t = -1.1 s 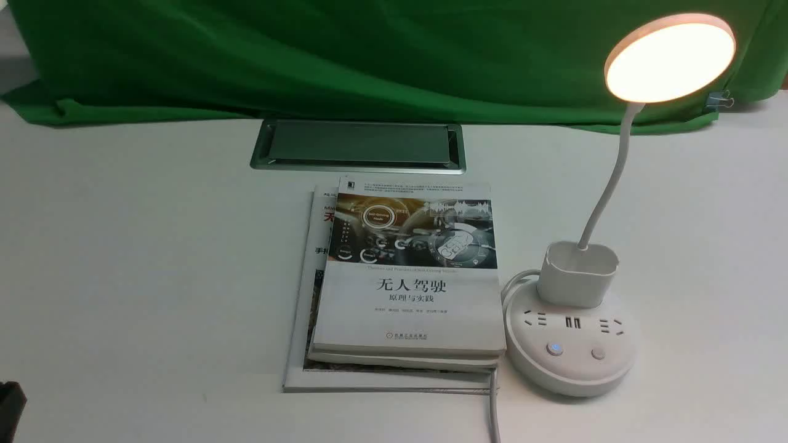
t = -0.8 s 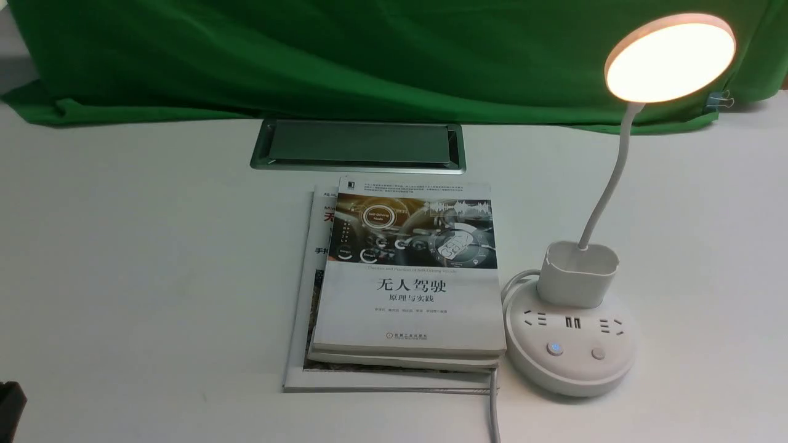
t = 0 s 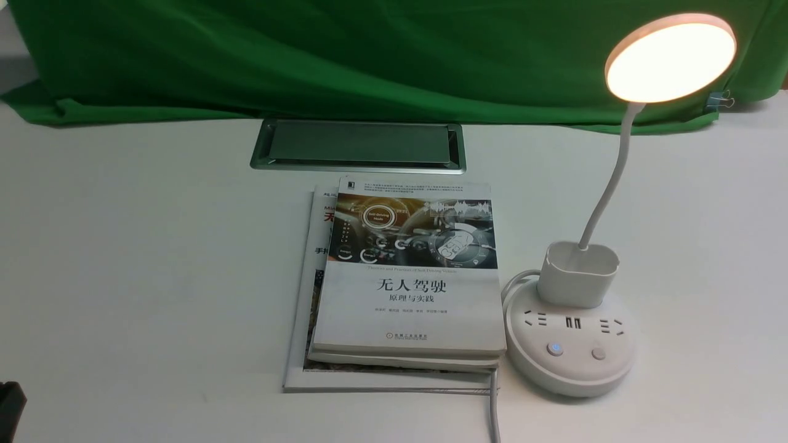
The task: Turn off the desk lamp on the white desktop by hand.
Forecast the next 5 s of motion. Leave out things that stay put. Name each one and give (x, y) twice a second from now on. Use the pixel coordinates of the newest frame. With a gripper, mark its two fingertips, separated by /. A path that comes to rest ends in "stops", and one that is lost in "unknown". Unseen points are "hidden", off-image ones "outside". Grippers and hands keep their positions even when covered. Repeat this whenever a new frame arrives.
robot's right gripper: outside outside outside (610, 355)/(613, 354) (603, 342)/(607, 341) (611, 335)/(614, 334) (610, 326)/(613, 325) (608, 332)/(612, 331) (605, 334)/(609, 333) (601, 331)/(604, 331) (610, 345)/(613, 344)

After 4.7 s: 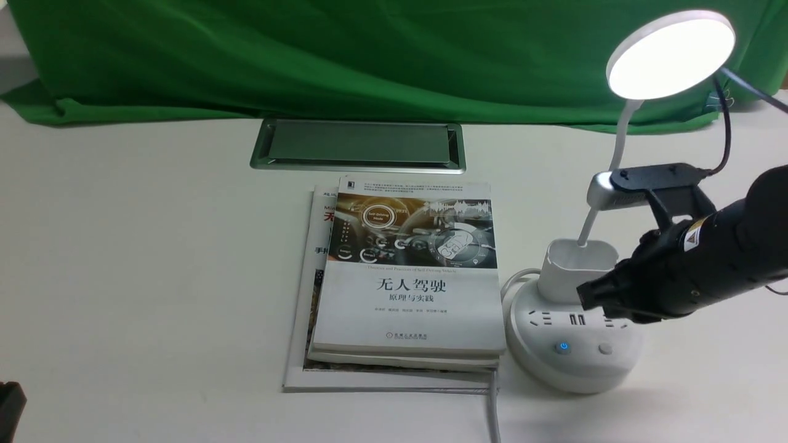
robot's right gripper: (608, 309)/(611, 309) (597, 335)/(601, 334) (612, 321)/(615, 320) (605, 346)/(608, 345) (621, 315)/(624, 314) (601, 340)/(604, 340) (639, 324)/(642, 323) (758, 353)/(763, 352) outside outside outside

